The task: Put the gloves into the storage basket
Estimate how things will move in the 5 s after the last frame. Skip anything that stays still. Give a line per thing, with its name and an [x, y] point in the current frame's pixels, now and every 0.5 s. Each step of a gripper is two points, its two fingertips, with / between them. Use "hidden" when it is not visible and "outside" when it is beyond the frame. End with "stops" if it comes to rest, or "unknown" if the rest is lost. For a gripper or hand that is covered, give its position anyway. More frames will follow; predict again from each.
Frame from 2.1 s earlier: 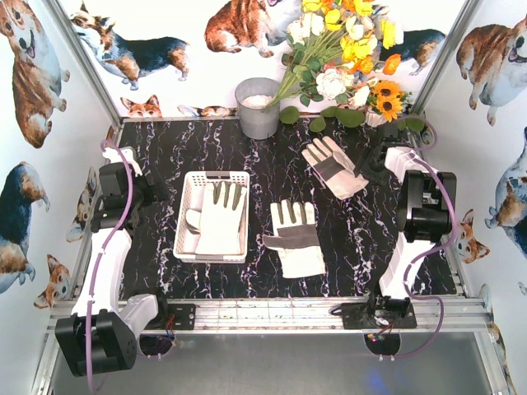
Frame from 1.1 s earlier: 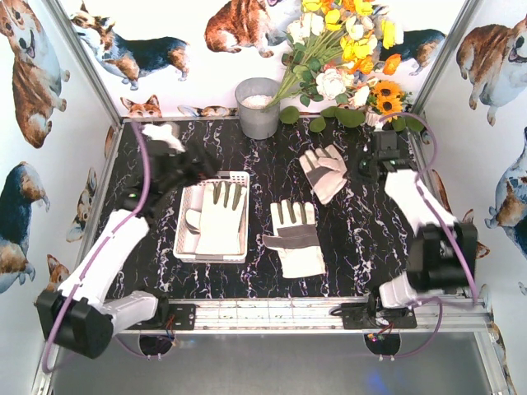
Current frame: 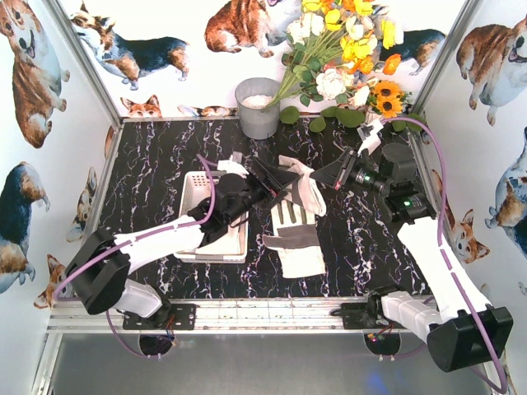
white and grey work glove: [302, 185] [302, 186] [301, 187] [300, 192] [298, 203] [300, 211] [298, 214] [283, 201] [266, 169] [271, 153] [278, 154]
robot's left gripper: [289, 191]/[298, 175] [295, 186]/[300, 169] [293, 178]/[296, 169] [293, 177]/[297, 167] [299, 185]/[305, 175] [304, 199]/[310, 193] [305, 203]/[305, 203] [280, 186]/[280, 186] [262, 159]/[262, 159] [266, 141]/[266, 141] [274, 143]/[274, 143]
robot's right gripper: [311, 173]/[311, 173] [307, 174]/[307, 174] [306, 177]/[306, 177] [305, 181]/[305, 181] [299, 193]/[299, 193] [296, 202]/[296, 202] [296, 206]/[299, 205] [300, 182]/[314, 192] [301, 160]/[302, 181] [290, 155]/[285, 179] [291, 154]/[285, 168]

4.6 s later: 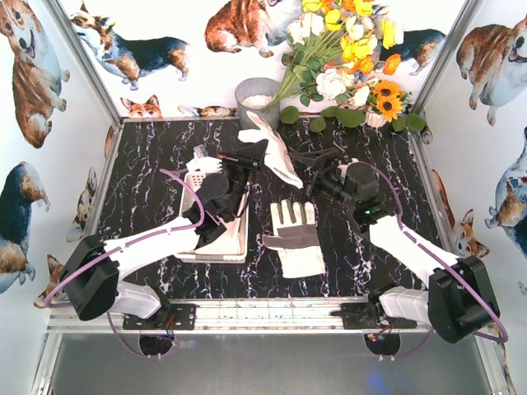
white and grey work glove: [273, 150] [279, 154] [289, 185] [298, 212] [299, 224] [300, 232] [303, 236] stops
white and grey work glove: [296, 239] [296, 239] [296, 239] [296, 239] [296, 240] [296, 244] [297, 247] [299, 249] stops
robot's left gripper: [267, 140]/[267, 140] [273, 144]/[273, 144] [281, 172]/[281, 172] [292, 210]/[292, 210] [285, 238]/[292, 235] [275, 240]/[291, 232] [276, 237]/[289, 236] [275, 243]/[283, 243] [276, 248]/[284, 249] [276, 252]/[281, 253] [279, 249]/[279, 249]
robot's right gripper: [289, 155]/[283, 178] [291, 157]/[286, 167] [294, 189]/[294, 189] [304, 218]/[304, 218] [308, 237]/[308, 237] [310, 244]/[310, 244] [314, 246]/[314, 246] [319, 248]/[319, 248] stops

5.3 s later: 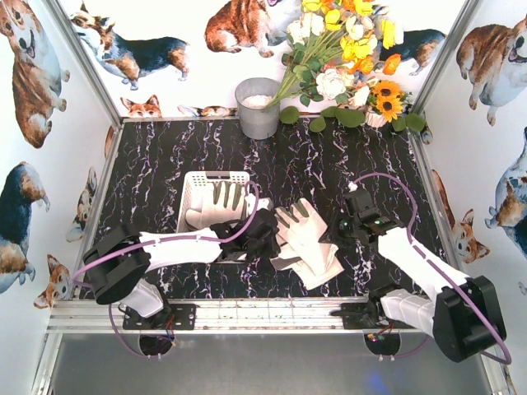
white and grey work glove: [306, 234] [304, 238] [303, 243] [302, 244] stops
robot's left gripper: [280, 250]/[280, 250] [276, 257]/[276, 257] [271, 258]/[271, 258] [270, 258]/[270, 258] [280, 238]/[288, 238] [302, 249]/[305, 250] [297, 260]/[299, 260] [296, 259]/[298, 260] [297, 247]/[302, 248] [286, 259]/[287, 259] [286, 261]/[286, 261]
robot's right gripper: [320, 240]/[320, 240] [318, 247]/[318, 247] [316, 251]/[316, 251] [316, 253]/[316, 253] [317, 253]/[317, 253] [317, 253]/[317, 253] [320, 252]/[327, 255] [325, 249]/[330, 251] [324, 259]/[331, 261] [317, 241]/[331, 246] [314, 241]/[326, 247]

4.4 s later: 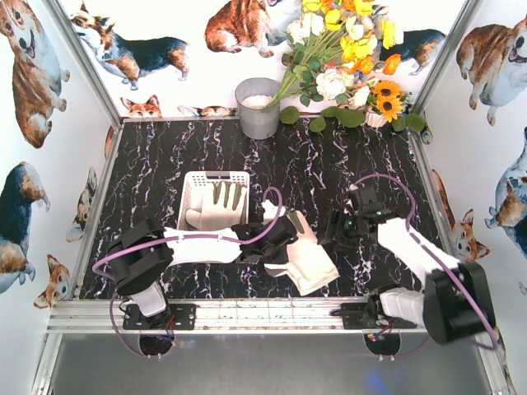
white and grey work glove: [305, 249] [305, 248] [304, 248] [304, 248] [305, 235] [298, 211] [293, 197] [287, 205] [285, 203] [289, 213] [279, 205]
white and grey work glove: [299, 255] [299, 255] [299, 255] [299, 255] [301, 242] [295, 217] [291, 202] [285, 209] [282, 207] [285, 216] [275, 208]
robot's left gripper: [286, 258]/[287, 258] [286, 261]/[286, 261] [286, 261]/[286, 261] [286, 258]/[288, 259] [268, 234]/[292, 233] [253, 209]/[272, 206] [264, 204]/[277, 204] [271, 203]/[276, 203] [270, 203]/[270, 203] [274, 214]/[274, 214] [263, 203]/[263, 203]
robot's right gripper: [318, 242]/[332, 247] [315, 240]/[327, 246] [302, 250]/[311, 255] [305, 255]/[306, 255] [307, 241]/[308, 241] [301, 214]/[301, 214] [296, 206]/[296, 206] [292, 211]/[292, 211] [288, 206]/[291, 207] [286, 197]/[286, 198] [288, 205]/[287, 205]

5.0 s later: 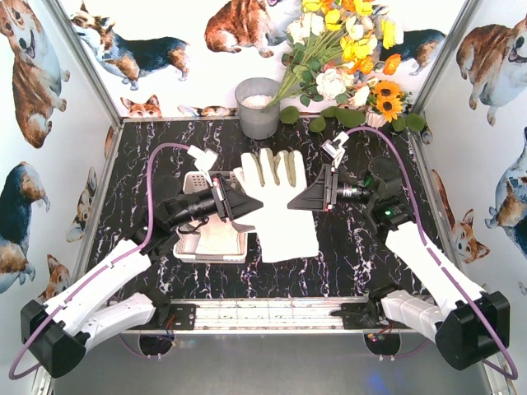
white and grey work glove: [279, 205] [255, 209] [229, 210] [220, 211] stops
white and grey work glove: [275, 208] [253, 213] [227, 213] [218, 214] stops
robot's left gripper: [263, 203]/[263, 203] [243, 200]/[243, 200] [212, 206]/[212, 206] [205, 201]/[205, 201] [209, 206]/[209, 206] [199, 203]/[208, 205] [191, 193]/[210, 197] [205, 199]/[215, 200] [208, 201]/[220, 203] [193, 163]/[216, 168] [128, 188]/[154, 176]
robot's right gripper: [288, 205]/[287, 205] [268, 208]/[268, 209] [236, 213]/[236, 213] [227, 210]/[227, 210] [230, 215]/[231, 215] [228, 217]/[236, 216] [239, 216]/[252, 213] [257, 215]/[272, 213] [271, 214]/[290, 212] [280, 187]/[306, 186] [355, 191]/[383, 198]

